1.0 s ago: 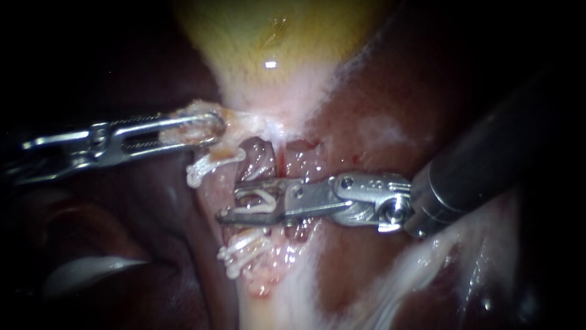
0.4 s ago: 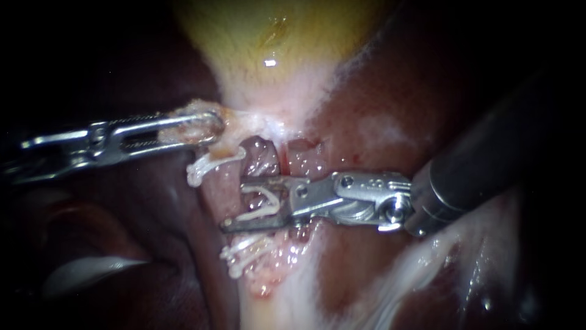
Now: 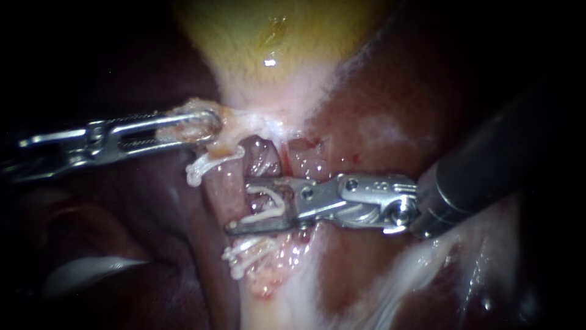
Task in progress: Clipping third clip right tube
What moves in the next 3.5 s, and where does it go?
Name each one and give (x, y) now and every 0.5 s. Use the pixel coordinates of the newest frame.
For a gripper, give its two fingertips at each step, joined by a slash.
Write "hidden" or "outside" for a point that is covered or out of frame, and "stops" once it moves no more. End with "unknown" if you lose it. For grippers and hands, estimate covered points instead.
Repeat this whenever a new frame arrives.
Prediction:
white surgical clip: (263, 204) (297, 199) (325, 193) (315, 187) (299, 182) (281, 182) (277, 178) (274, 176)
right gripper: (246, 182)/(225, 229) (268, 173)/(259, 228) (294, 171)/(287, 223) (287, 163)/(277, 214) (270, 157)/(260, 204) (253, 160)/(246, 205) (247, 162)/(240, 192) (245, 166)/(239, 181)

